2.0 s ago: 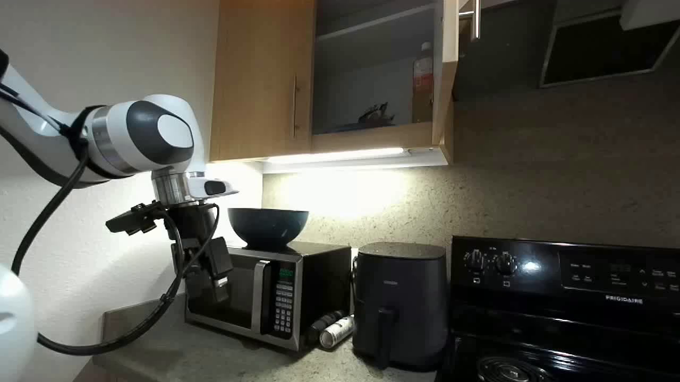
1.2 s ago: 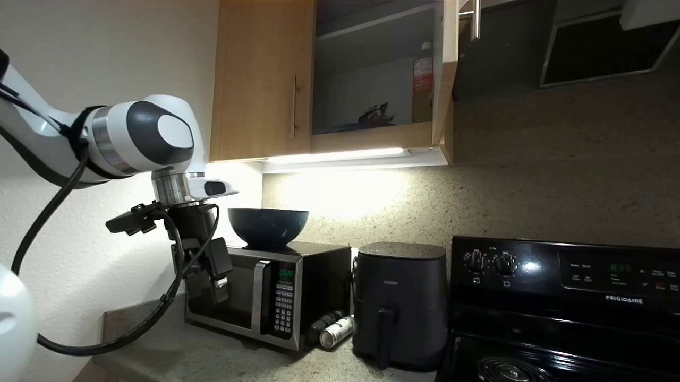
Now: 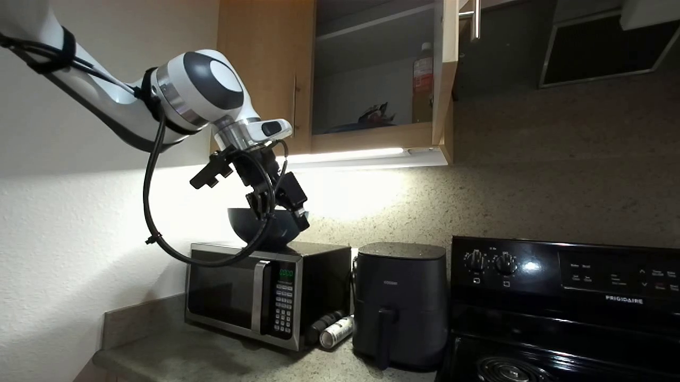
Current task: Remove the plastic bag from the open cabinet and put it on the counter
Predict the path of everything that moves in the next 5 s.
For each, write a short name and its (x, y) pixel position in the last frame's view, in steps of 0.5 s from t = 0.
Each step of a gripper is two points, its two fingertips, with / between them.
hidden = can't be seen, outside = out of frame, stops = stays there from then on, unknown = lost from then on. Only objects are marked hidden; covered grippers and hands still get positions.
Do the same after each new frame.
gripper: (305, 229)/(281, 235) (305, 217)/(280, 223) (334, 166)/(307, 176) (338, 159)/(310, 170) (352, 115)/(325, 126) (360, 102)/(335, 112) (364, 88)/(339, 98) (370, 83)/(346, 91) (371, 92)/(347, 99) (378, 103)/(356, 107) (374, 106)/(359, 108)

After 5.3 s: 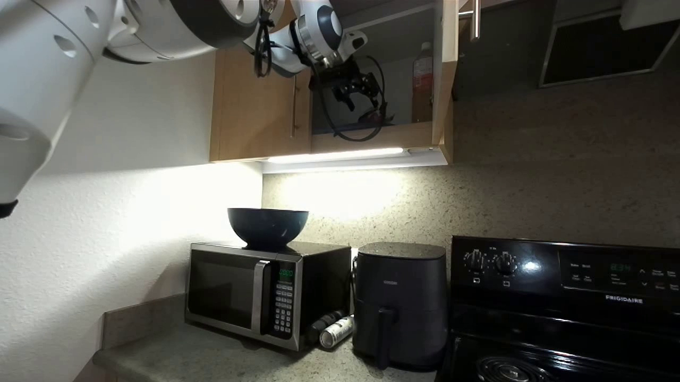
clear plastic bag with red label: (375, 116) (375, 116) (375, 116) (373, 104) (371, 91) (369, 83) (356, 100) (329, 123) (313, 133) (299, 164) (286, 198)
gripper: (376, 106)/(355, 109) (379, 121)/(359, 124) (378, 123)/(369, 125) (374, 113)/(366, 115) (365, 84)/(356, 87) (363, 84)/(355, 87) (353, 97)/(345, 99) (324, 121)/(315, 122) (304, 130)/(296, 132) (298, 138)/(290, 140) (274, 184)/(266, 183)

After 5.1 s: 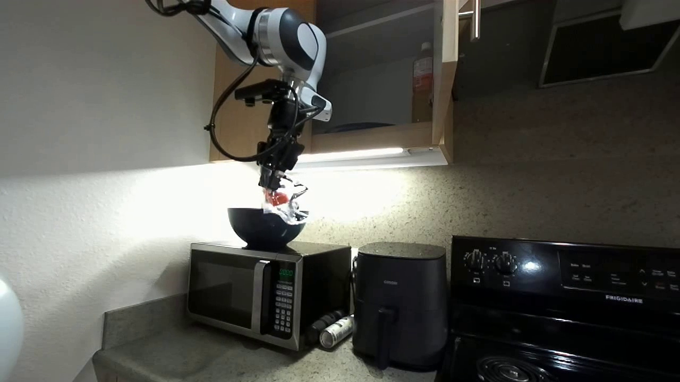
clear plastic bag with red label: (284, 203) (275, 228) (277, 248) (286, 296) (290, 323) (297, 350) (309, 370) (323, 375) (332, 377) stops
gripper: (273, 189)/(265, 188) (262, 220)/(253, 218) (266, 231)/(258, 229) (280, 294)/(272, 291) (280, 303)/(272, 300) (285, 342)/(277, 338) (295, 361)/(288, 357) outside outside (336, 352)/(323, 351) (324, 313)/(312, 311)

